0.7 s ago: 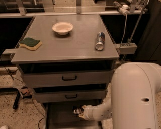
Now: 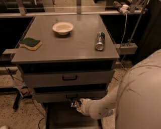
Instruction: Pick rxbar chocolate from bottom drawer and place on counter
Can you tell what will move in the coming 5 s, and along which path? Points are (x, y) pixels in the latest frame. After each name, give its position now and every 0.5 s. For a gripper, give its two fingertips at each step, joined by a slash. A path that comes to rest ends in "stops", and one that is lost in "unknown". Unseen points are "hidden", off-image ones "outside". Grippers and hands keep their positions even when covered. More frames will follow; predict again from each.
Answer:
black rxbar chocolate bar: (76, 104) (75, 102) (74, 100) (72, 94) (70, 88) (72, 83) (73, 79) (72, 75) (70, 70) (66, 62) (60, 55)
robot gripper: (80, 100)/(77, 109) (79, 98)/(76, 107) (78, 95)/(75, 106) (76, 89)/(73, 100) (74, 83)/(71, 94) (75, 78)/(72, 89) (76, 74)/(74, 85) (76, 69)/(74, 81) (74, 63)/(72, 76) (70, 55)/(68, 68) (64, 48)/(63, 61)

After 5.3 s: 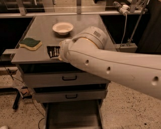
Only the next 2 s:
black rxbar chocolate bar: (56, 51) (58, 46) (60, 43) (61, 42) (61, 44)
robot gripper: (60, 43)/(59, 57) (62, 39)/(60, 51) (63, 37)/(62, 48) stops

